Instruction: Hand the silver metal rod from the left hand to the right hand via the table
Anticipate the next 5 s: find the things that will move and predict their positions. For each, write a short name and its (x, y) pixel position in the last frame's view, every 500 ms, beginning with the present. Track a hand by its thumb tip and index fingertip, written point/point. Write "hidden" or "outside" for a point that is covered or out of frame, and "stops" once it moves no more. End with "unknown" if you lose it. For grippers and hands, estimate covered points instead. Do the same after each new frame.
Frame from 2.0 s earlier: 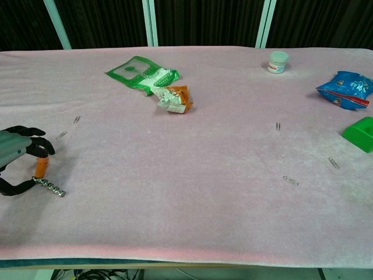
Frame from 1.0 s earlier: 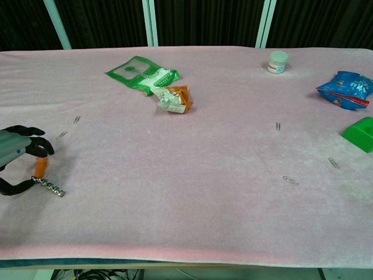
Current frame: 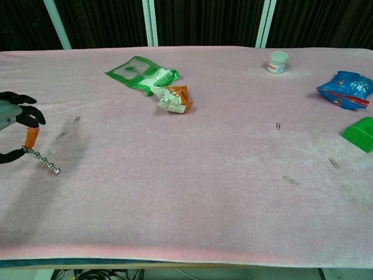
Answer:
silver beaded metal rod: (41, 160) (31, 122) (38, 110) (38, 114) (45, 116) (48, 108) (51, 97) (57, 102) (62, 105) (71, 103) (91, 99)
silver paper clip: (61, 135) (61, 135) (61, 135) (61, 135) (59, 130) (62, 121) (65, 109) (71, 115) (75, 118) (85, 114) (107, 109)
silver paper clip: (77, 120) (77, 120) (77, 120) (77, 120) (77, 120) (77, 120) (77, 120) (77, 120) (74, 120) (83, 118) (105, 113)
left robot hand: (24, 151)/(29, 146) (15, 111)/(20, 107) (24, 98)/(29, 95) (26, 103)/(30, 100) (33, 104)/(37, 102) (35, 97)/(40, 94) (37, 87)/(41, 83) (45, 92)/(49, 89) (50, 94)/(54, 92) (58, 92)/(62, 89) (76, 90)/(81, 86)

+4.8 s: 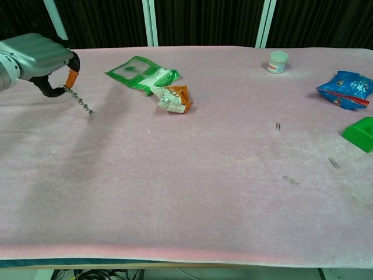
silver beaded metal rod: (78, 100) (111, 98) (168, 96) (223, 124) (237, 135) (228, 146) stops
silver paper clip: (93, 111) (128, 106) (185, 106) (238, 134) (251, 145) (245, 153) stops
silver paper clip: (91, 115) (125, 111) (182, 110) (235, 140) (248, 151) (244, 156) stops
left robot hand: (64, 90)/(68, 87) (95, 90)/(99, 86) (152, 87)/(156, 83) (207, 114)/(211, 110) (224, 126)/(227, 121) (213, 136)/(219, 126) (200, 106)/(219, 75) (125, 54)/(143, 22) outside outside outside

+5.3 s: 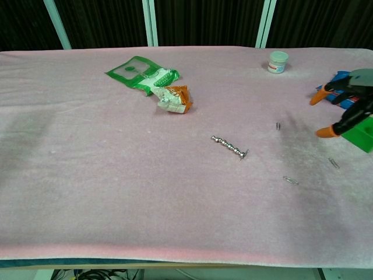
right robot hand: (318, 134)/(311, 103) (260, 124)/(262, 108) (227, 123)/(232, 111) (214, 131)/(219, 121) (213, 138)/(218, 127) (213, 140)/(217, 130) (212, 141)/(215, 131) (211, 141)/(215, 133) (212, 141)/(215, 133) (213, 141)/(216, 135) (214, 141)/(217, 136)

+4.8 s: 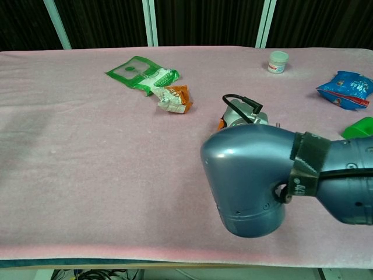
silver beaded metal rod: hidden hidden hidden (245, 136) (253, 133) (264, 137) (268, 149) (275, 159) (280, 153) (287, 134) (273, 113)
silver paper clip: hidden hidden hidden (263, 144) (270, 143) (280, 150) (284, 161) (291, 172) (293, 168) (301, 148) (286, 126)
silver paper clip: hidden hidden hidden (262, 149) (269, 148) (278, 155) (282, 167) (288, 177) (291, 172) (299, 152) (284, 130)
silver paper clip: hidden hidden hidden (290, 180) (290, 180) (290, 180) (290, 180) (290, 180) (293, 174) (300, 153) (285, 131)
right robot hand: (214, 141)/(217, 135) (216, 142)/(219, 136) (215, 141)/(220, 135) (221, 134)/(226, 128) (233, 125)/(237, 119) (245, 125)/(249, 120) (251, 136)/(255, 131) (258, 146)/(263, 141) (263, 141)/(268, 136) (271, 122)/(276, 117) (259, 102)/(263, 98)

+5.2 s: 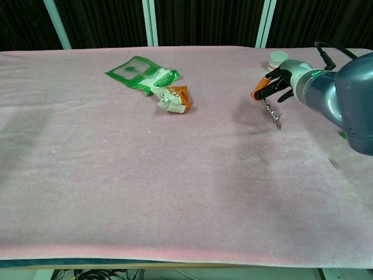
silver beaded metal rod: (266, 104) (262, 109) (269, 108) (274, 108) (274, 110) (274, 105) (296, 103) (333, 124) (336, 139) (328, 145) (326, 146)
silver paper clip: (278, 118) (272, 123) (280, 124) (284, 124) (284, 125) (285, 120) (309, 118) (344, 140) (347, 154) (338, 161) (336, 161)
silver paper clip: (276, 121) (270, 125) (279, 126) (283, 127) (283, 128) (283, 123) (307, 121) (342, 143) (345, 158) (336, 164) (335, 165)
silver paper clip: (277, 123) (272, 126) (279, 127) (283, 127) (284, 129) (284, 124) (307, 123) (343, 145) (344, 160) (337, 166) (336, 166)
silver paper clip: (278, 127) (278, 127) (279, 127) (283, 127) (283, 128) (283, 123) (306, 121) (341, 143) (344, 157) (335, 163) (334, 164)
right robot hand: (252, 94)/(256, 90) (249, 99)/(252, 95) (257, 99)/(261, 94) (262, 100)/(266, 96) (262, 101)/(266, 97) (262, 95)/(266, 91) (283, 92)/(287, 87) (319, 111)/(323, 106) (321, 126)/(326, 121) (314, 133)/(319, 127) (313, 133)/(318, 128)

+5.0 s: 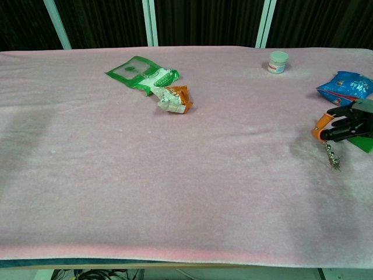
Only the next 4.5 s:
silver beaded metal rod: (326, 146) (320, 136) (304, 127) (279, 116) (239, 119) (206, 126) (197, 135) (194, 142) stops
silver paper clip: (336, 161) (330, 151) (316, 141) (292, 130) (253, 131) (221, 136) (213, 143) stops
silver paper clip: (335, 165) (328, 156) (314, 147) (290, 135) (252, 136) (219, 142) (213, 147) (215, 149) stops
silver paper clip: (336, 166) (329, 157) (315, 148) (291, 136) (253, 138) (221, 143) (215, 149) (216, 150) stops
silver paper clip: (334, 164) (328, 155) (313, 145) (290, 134) (251, 135) (219, 140) (213, 146) (215, 148) stops
silver paper clip: (335, 165) (328, 157) (313, 152) (290, 141) (252, 141) (221, 145) (215, 148) (217, 149) stops
right robot hand: (313, 133)/(318, 128) (306, 123)/(310, 118) (290, 115)/(294, 110) (264, 105)/(268, 99) (223, 108)/(227, 103) (189, 117)/(193, 111) (181, 128)/(183, 121) (184, 130)/(186, 110) (198, 118)/(202, 73) (319, 95)/(314, 25)

